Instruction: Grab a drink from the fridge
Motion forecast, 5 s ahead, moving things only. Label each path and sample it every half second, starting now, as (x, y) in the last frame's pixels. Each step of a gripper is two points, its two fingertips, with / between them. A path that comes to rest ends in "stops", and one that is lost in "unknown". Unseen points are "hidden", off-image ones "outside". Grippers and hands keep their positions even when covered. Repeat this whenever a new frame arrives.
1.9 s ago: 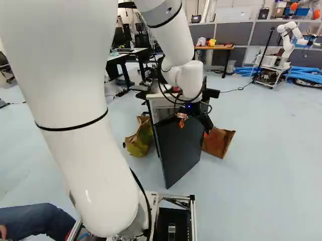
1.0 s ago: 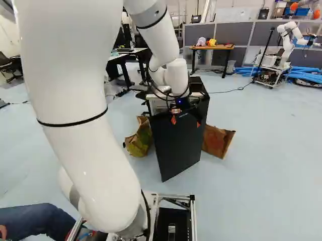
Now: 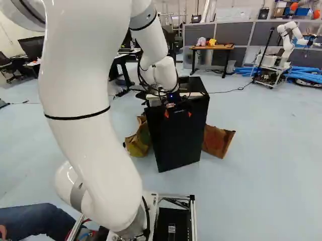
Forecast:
black mini fridge door: (177, 134) (177, 132) (178, 130) (178, 129) stops
robot gripper: (168, 117)/(190, 117) (166, 115)/(188, 113) (165, 112)/(185, 110) (165, 110)/(185, 107) (165, 108)/(185, 106) (165, 107)/(185, 104) (165, 106)/(185, 104) (165, 107)/(185, 105) (164, 108)/(185, 106) (164, 101)/(185, 99) (162, 92)/(182, 90)

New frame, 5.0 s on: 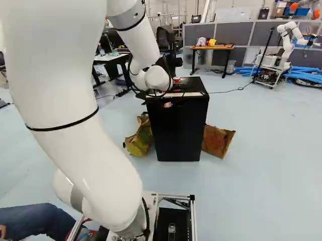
robot gripper: (162, 92)/(182, 90) (162, 91)/(181, 89) (162, 90)/(181, 89) (164, 88)/(183, 87) (166, 86)/(185, 84) (167, 85)/(185, 83) (168, 84)/(185, 82) (168, 83)/(185, 82) (169, 83)/(185, 82) (171, 83)/(183, 82) (172, 81)/(182, 80)

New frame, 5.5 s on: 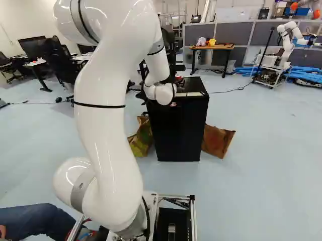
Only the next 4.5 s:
red soda can: (177, 82) (177, 77) (177, 77) (174, 78) (169, 80) (161, 87) (153, 96) (148, 105) (147, 110) (147, 110)
robot gripper: (173, 80)/(182, 79) (173, 75)/(182, 74) (172, 75)/(181, 74) (170, 76)/(179, 75) (164, 79)/(174, 78) (155, 85)/(166, 85) (148, 94)/(159, 93) (142, 102)/(154, 102) (141, 107)/(153, 106) (141, 107)/(153, 107)

